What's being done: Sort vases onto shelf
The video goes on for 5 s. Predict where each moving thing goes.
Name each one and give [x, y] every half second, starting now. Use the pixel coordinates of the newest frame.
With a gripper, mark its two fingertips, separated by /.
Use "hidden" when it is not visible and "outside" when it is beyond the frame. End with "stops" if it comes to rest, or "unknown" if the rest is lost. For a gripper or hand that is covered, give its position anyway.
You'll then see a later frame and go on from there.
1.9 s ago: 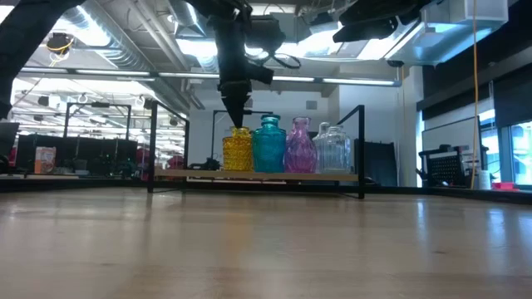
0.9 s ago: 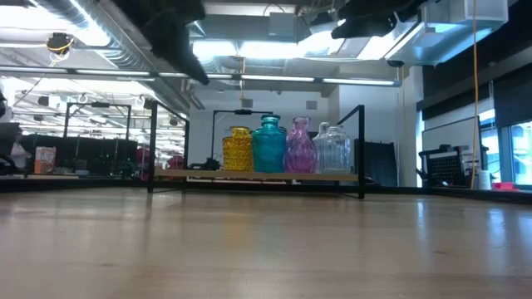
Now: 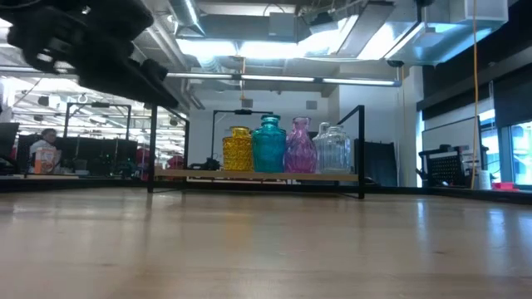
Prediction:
robot's left gripper: [179, 104]/[165, 100] [154, 95]/[133, 86] [155, 95]/[135, 87] [156, 94]/[134, 88] [155, 95]/[133, 90] stops

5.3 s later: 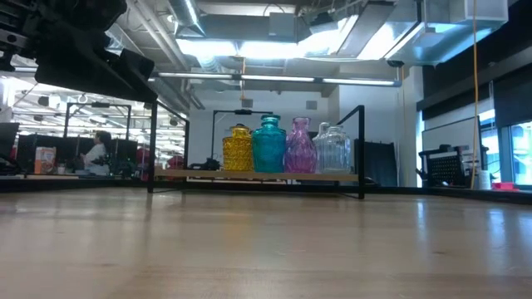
yellow ribbed glass vase: hidden hidden [372, 156] [314, 162] [290, 164] [281, 163] [272, 161] [263, 160] [270, 162] [276, 164] [282, 166]
robot's left gripper: [154, 99]/[132, 94] [154, 99]/[132, 94] [154, 99]/[132, 94] [154, 99]/[132, 94] [154, 99]/[132, 94] [154, 99]/[132, 94] [154, 98]/[132, 94] [153, 105]/[131, 101] [157, 112]/[135, 110] [159, 108]/[137, 106] [200, 87]/[185, 81]
robot's right gripper: outside outside [378, 107]/[379, 109] [325, 124]/[325, 125] [303, 124]/[304, 126] [292, 123]/[296, 132] [285, 118]/[290, 130] [272, 110]/[279, 124] [269, 109]/[275, 122] [287, 58]/[290, 78] [345, 75]/[343, 81]

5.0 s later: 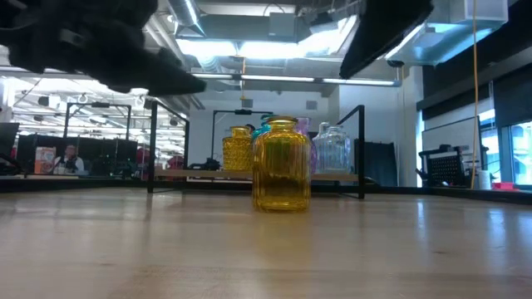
yellow ribbed glass vase: [282, 166] [282, 166] [282, 166] [282, 166] [283, 166] [285, 166] [286, 166] [286, 165] [258, 153] [227, 123] [223, 125]
robot's left gripper: [200, 87]/[185, 81] [238, 99]/[232, 91] [256, 105]/[249, 95] [259, 101]/[255, 85] [275, 113]/[275, 98] [293, 140]/[295, 132] [295, 135]/[296, 127] [295, 133]/[296, 128] [276, 124]/[274, 120] [229, 98]/[231, 95] [222, 99]/[229, 97]
robot's right gripper: [345, 75]/[343, 81] [391, 128]/[391, 129] [386, 152]/[387, 152] [383, 152]/[385, 153] [382, 163]/[384, 161] stops

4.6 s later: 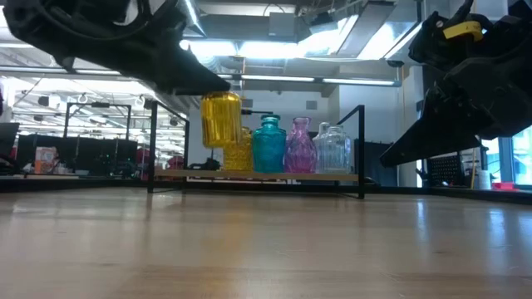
yellow ribbed glass vase: [221, 116] [224, 128] [226, 139] [228, 145] [229, 146] [229, 147] [229, 148] [231, 148] stops
robot's left gripper: [226, 93]/[229, 90] [222, 101]/[229, 99] [226, 114]/[233, 112] [230, 127]/[238, 125] [230, 127]/[239, 126] [231, 122]/[241, 120] [215, 111]/[225, 114] [195, 134]/[204, 139] [200, 139]/[208, 144] [209, 106]/[218, 110] [214, 127]/[223, 134]

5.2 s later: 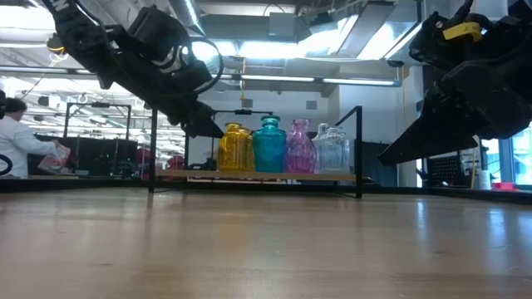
robot's left gripper: [214, 129]/[222, 136] [218, 130]/[227, 136] [217, 116]/[225, 121] [209, 93]/[212, 95] [200, 81]/[200, 81] [161, 58]/[160, 57] [148, 69]/[148, 68] [142, 68]/[141, 68] [132, 49]/[131, 48] [144, 70]/[143, 69] [144, 69]/[143, 69]
robot's right gripper: [381, 160]/[383, 158] [381, 160]/[383, 158] [380, 159]/[383, 158] [363, 140]/[363, 139] [373, 121]/[372, 121] [407, 87]/[406, 88] [408, 86]/[407, 86] [406, 86]/[406, 86] [411, 80]/[411, 80] [413, 80]/[413, 80] [426, 81]/[425, 82]

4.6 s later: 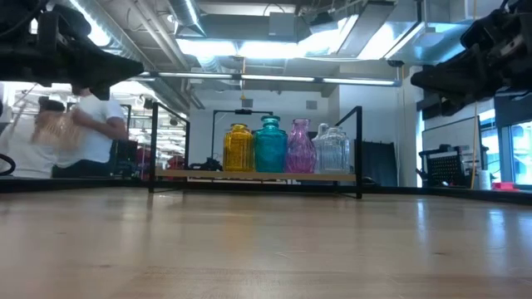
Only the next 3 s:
robot's right gripper: [413, 80]/[413, 81] [433, 67]/[432, 68] [435, 74]/[434, 74] stops

